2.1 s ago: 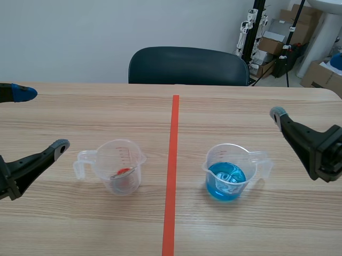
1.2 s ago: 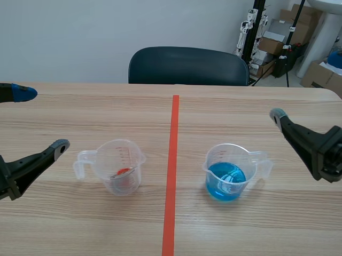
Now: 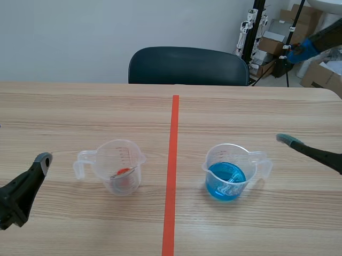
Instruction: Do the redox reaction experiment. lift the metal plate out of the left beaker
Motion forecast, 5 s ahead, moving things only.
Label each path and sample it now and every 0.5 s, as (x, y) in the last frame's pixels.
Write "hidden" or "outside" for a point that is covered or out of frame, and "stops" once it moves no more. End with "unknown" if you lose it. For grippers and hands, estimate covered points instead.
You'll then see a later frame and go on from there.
robot's left gripper: (24, 137) outside outside (38, 253) (53, 217) (63, 219) (63, 219) (63, 219) (67, 228) (34, 249) (48, 226)
robot's right gripper: (294, 89) (283, 84) (269, 121) (226, 87) (214, 89) (245, 73) (276, 56) outside outside outside (309, 86)

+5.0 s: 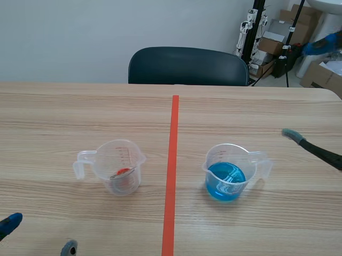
robot's left gripper: (48, 226) (55, 223) stops
robot's right gripper: (309, 86) (247, 118) (214, 142) (194, 148) (169, 158) (145, 167) (126, 155) (122, 159) (119, 159) (120, 160) (121, 161)

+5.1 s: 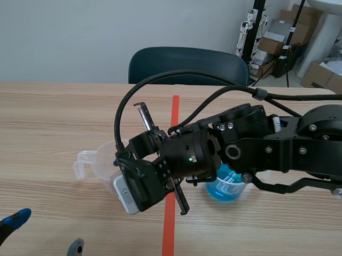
metal plate with red clip: (123, 177) (123, 177) hidden hidden (123, 149) (117, 151) (115, 162) (113, 170) stops
robot's right gripper: (121, 162) (120, 164) (118, 163) (115, 158) (125, 135) (119, 130) (120, 131) (121, 127) (137, 141) (155, 146) (141, 153)

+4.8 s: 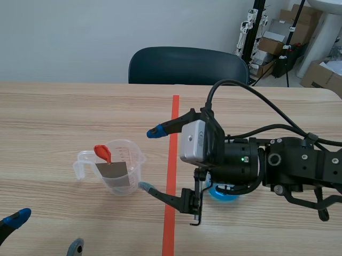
metal plate with red clip: (113, 171) (113, 171) (113, 171) (112, 170) (109, 169) (105, 163) (107, 159) (103, 145) (101, 118) (99, 89) (105, 72)
robot's right gripper: (154, 150) (128, 153) (127, 157) (128, 157) (122, 152) (119, 150) (121, 148) (119, 130) (110, 95) (109, 58) (117, 40)

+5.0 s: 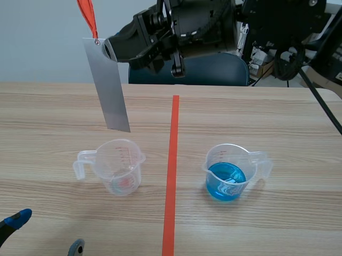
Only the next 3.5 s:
metal plate with red clip: (105, 72) (95, 75) (92, 74) stops
robot's right gripper: (117, 40) (106, 42) (103, 41) stops

